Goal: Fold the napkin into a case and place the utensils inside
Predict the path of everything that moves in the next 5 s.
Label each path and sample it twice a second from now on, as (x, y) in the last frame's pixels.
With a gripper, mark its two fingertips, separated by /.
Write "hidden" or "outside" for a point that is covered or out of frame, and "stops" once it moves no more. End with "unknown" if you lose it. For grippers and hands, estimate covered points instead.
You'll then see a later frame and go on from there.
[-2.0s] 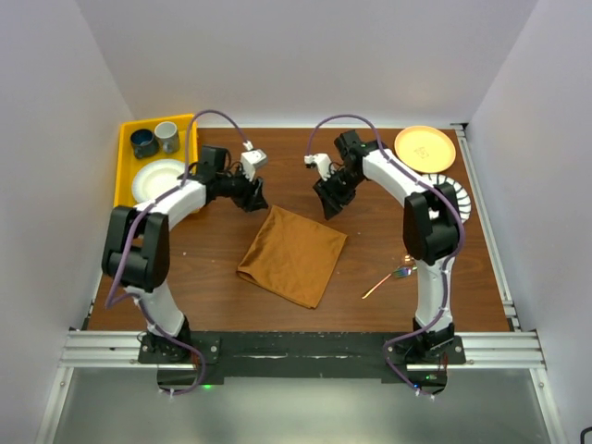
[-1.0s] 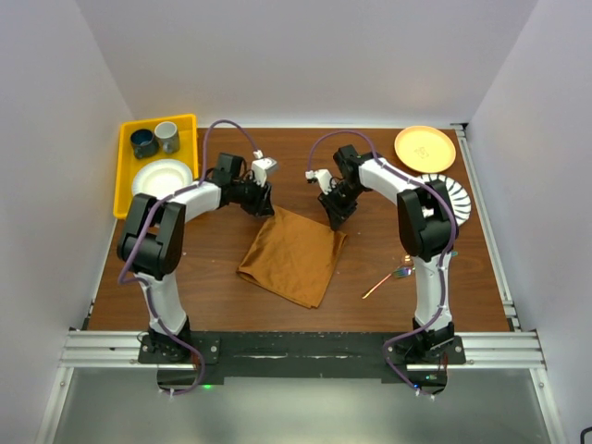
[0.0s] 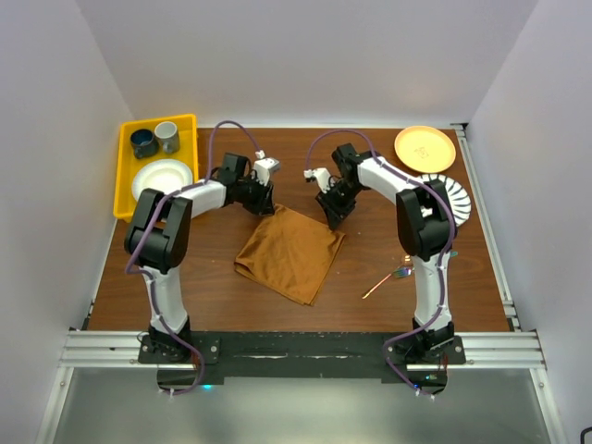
brown cloth napkin: (290, 254) (290, 254) (293, 252) (297, 248) stops
robot's left gripper: (270, 208)/(274, 211) (250, 167)/(269, 184) (281, 208)/(293, 212) (285, 208)/(295, 205) (274, 215)/(280, 225) (269, 259)/(273, 256) (262, 250)/(268, 256) (267, 272)/(274, 270) (269, 241)/(276, 245) (275, 260)/(282, 258) (274, 262)/(281, 256)
robot's right gripper: (331, 228)/(335, 225) (329, 206)/(337, 197) (314, 243)/(326, 239) (319, 237)/(330, 237) (322, 228)/(333, 226) (321, 230)/(332, 227) (319, 227)/(330, 224) (319, 227)/(331, 223) (320, 227)/(331, 222) (319, 228)/(330, 224) (320, 233)/(331, 228)

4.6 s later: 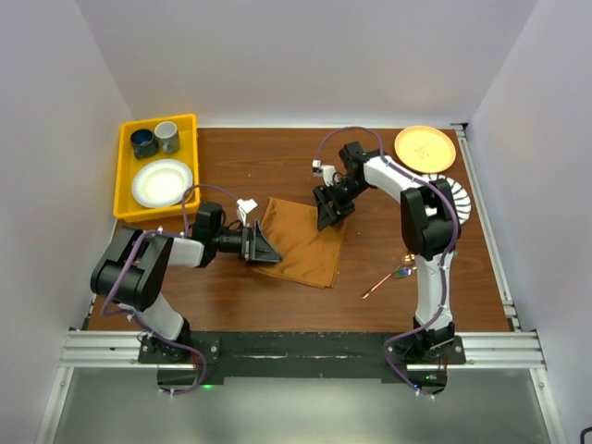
brown cloth napkin: (300, 242) (299, 247) (298, 251) stops
robot's left gripper: (275, 261)/(282, 258) (274, 261)/(281, 256) (273, 224)/(281, 251) (300, 296)/(299, 301) (309, 301)/(305, 308) (310, 302)/(307, 307) (310, 303)/(310, 303) (311, 251)/(311, 251) (302, 221)/(302, 221) (296, 213)/(296, 213) (293, 208)/(293, 208)
robot's right gripper: (319, 229)/(330, 225) (321, 233)/(331, 229) (323, 254)/(331, 250) (322, 238)/(330, 234) (321, 237)/(330, 233) (322, 236)/(331, 232) (322, 236)/(331, 232) (323, 229)/(333, 225) (327, 226)/(341, 220) (331, 226)/(339, 223) (333, 232)/(341, 229)

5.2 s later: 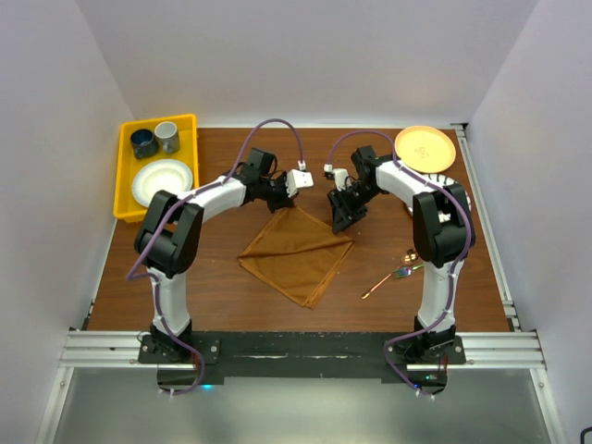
robot's left gripper: (293, 205)/(293, 205) (294, 203)/(294, 203) (292, 202)/(292, 205) (261, 146)/(279, 170) (282, 221)/(294, 226) (291, 241)/(301, 239) (285, 249)/(295, 245) (279, 248)/(287, 243) (271, 249)/(278, 245) stops
robot's right gripper: (334, 232)/(341, 229) (334, 232)/(341, 229) (330, 229)/(345, 222) (325, 181)/(346, 167) (301, 217)/(316, 219) (287, 226)/(300, 231) (293, 240)/(306, 246) (305, 241)/(315, 247) (310, 242)/(318, 247) (311, 242)/(319, 247) (315, 241)/(320, 247)

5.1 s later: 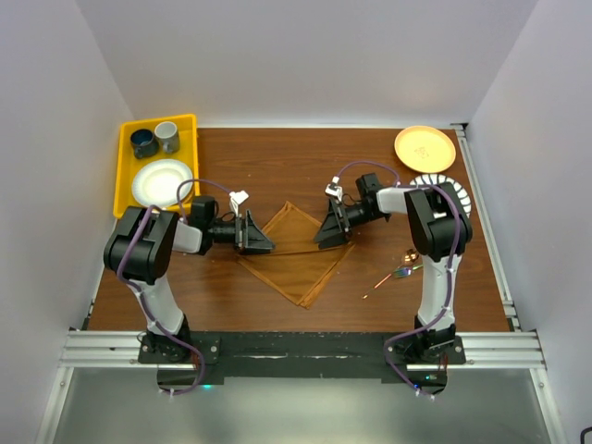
brown cloth napkin: (296, 254) (298, 254) (298, 254) (298, 254) (294, 263) (290, 268) stops
robot's left gripper: (268, 250)/(274, 246) (269, 245)/(278, 244) (260, 204)/(274, 221) (258, 227)/(264, 236) (255, 231)/(260, 239) (254, 224)/(260, 234) (241, 238)/(249, 249) (225, 226)/(234, 236) (225, 243)/(231, 240) stops
robot's right gripper: (315, 241)/(320, 247) (317, 236)/(324, 242) (316, 221)/(327, 217) (322, 231)/(333, 224) (325, 243)/(333, 238) (320, 258)/(332, 252) (315, 239)/(327, 232) (294, 269)/(296, 256) (271, 306)/(269, 292) (273, 317)/(269, 304) (275, 317)/(271, 305)

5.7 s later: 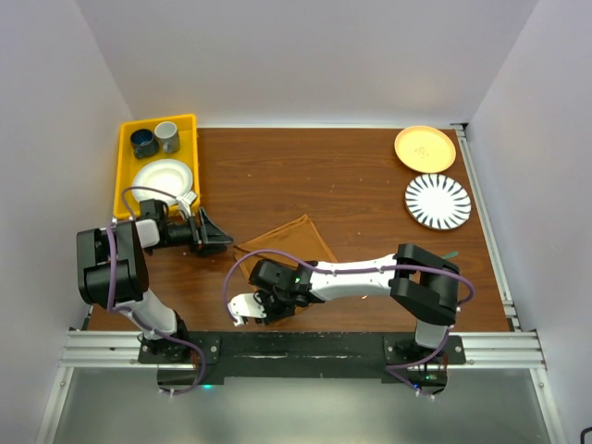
robot's left gripper: (226, 247)/(232, 239) (226, 247)/(232, 239) (227, 248)/(232, 238) (233, 252)/(238, 244) (238, 259)/(245, 250) (237, 260)/(245, 251) (237, 260)/(245, 251) (230, 249)/(240, 242) (252, 213)/(256, 220) (267, 245)/(268, 246) (256, 265)/(256, 266)
robot's right gripper: (274, 315)/(273, 312) (276, 312)/(276, 312) (279, 311)/(279, 311) (280, 310)/(280, 310) (280, 310)/(280, 310) (281, 311)/(280, 311) (282, 316)/(282, 316) (283, 315)/(280, 302) (314, 255)/(317, 249) (321, 260)/(323, 257) (305, 238)/(311, 232)

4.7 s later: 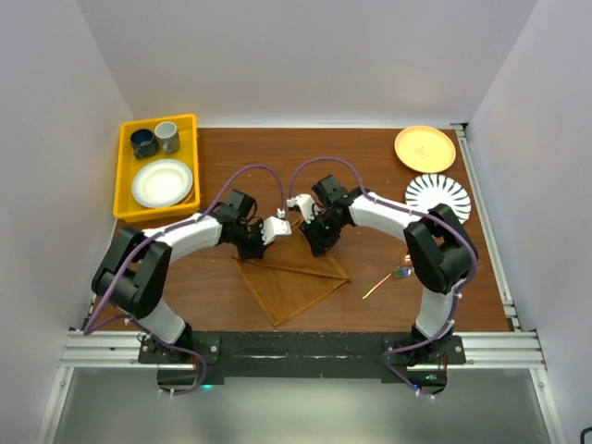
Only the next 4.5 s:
robot's left gripper: (262, 256)/(262, 256) (256, 266)/(257, 270) (256, 237)/(262, 251) (256, 213)/(267, 227) (267, 214)/(274, 228) (272, 224)/(274, 235) (272, 221)/(275, 233) (278, 218)/(278, 234) (278, 225)/(278, 230) (277, 232)/(277, 232)
robot's right gripper: (314, 255)/(317, 251) (301, 233)/(307, 226) (296, 234)/(300, 230) (293, 234)/(293, 234) (289, 229)/(289, 229) (285, 232)/(285, 232) (283, 234)/(283, 234) (283, 233)/(283, 233) (283, 233)/(283, 233) (288, 238)/(297, 225)

